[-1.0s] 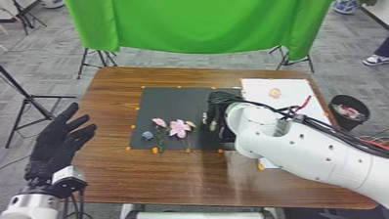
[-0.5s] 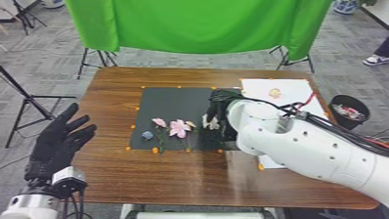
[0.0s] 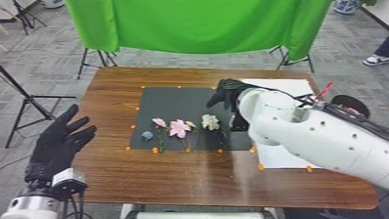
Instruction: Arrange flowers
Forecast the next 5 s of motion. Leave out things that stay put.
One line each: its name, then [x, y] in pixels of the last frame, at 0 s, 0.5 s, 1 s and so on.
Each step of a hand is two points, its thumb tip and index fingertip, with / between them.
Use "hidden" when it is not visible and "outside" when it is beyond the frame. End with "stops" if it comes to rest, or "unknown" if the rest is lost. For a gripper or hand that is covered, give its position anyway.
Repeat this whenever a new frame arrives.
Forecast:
peach flower head: hidden hidden [275, 93] hidden hidden [269, 98] [267, 99] hidden [270, 112] [273, 116] [273, 116]
left robot hand: [76, 106]/[87, 119] [78, 103]/[90, 116] [79, 100]/[91, 113] [78, 100]/[90, 112] [78, 100]/[89, 112] [78, 102]/[90, 114] [79, 102]/[91, 114] [81, 101]/[93, 114] [81, 102]/[93, 115] [81, 105]/[93, 117] [81, 106]/[93, 118]
right robot hand: [226, 108]/[208, 106] [255, 97]/[239, 96] [275, 93]/[263, 94] [281, 97]/[269, 100] [279, 98]/[268, 101] [273, 101]/[263, 103] [271, 102]/[262, 104] [267, 105]/[257, 109] [272, 112]/[263, 111] [276, 114]/[269, 112] [278, 114]/[270, 114]

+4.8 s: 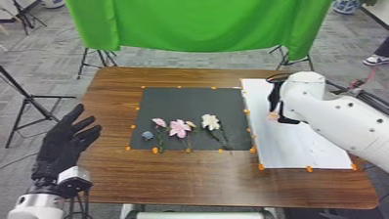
peach flower head: [273, 116] hidden hidden hidden [257, 108] [236, 124] [229, 132] [230, 132] stops
left robot hand: [81, 106]/[93, 119] [81, 106]/[93, 118] [82, 105]/[93, 118] [81, 106]/[92, 118] [78, 107]/[89, 119] [78, 107]/[89, 120] [78, 107]/[89, 120] [79, 108]/[90, 121] [79, 109]/[90, 121] [72, 107]/[84, 120] [54, 102]/[68, 115]
right robot hand: [279, 112]/[270, 111] [276, 117]/[269, 117] [274, 121]/[268, 122] [273, 118]/[266, 118] [260, 109]/[250, 109] [238, 124]/[229, 124] [233, 132]/[224, 130] [236, 131]/[224, 128] [238, 130]/[224, 124] [247, 119]/[232, 116] [266, 94]/[255, 99]

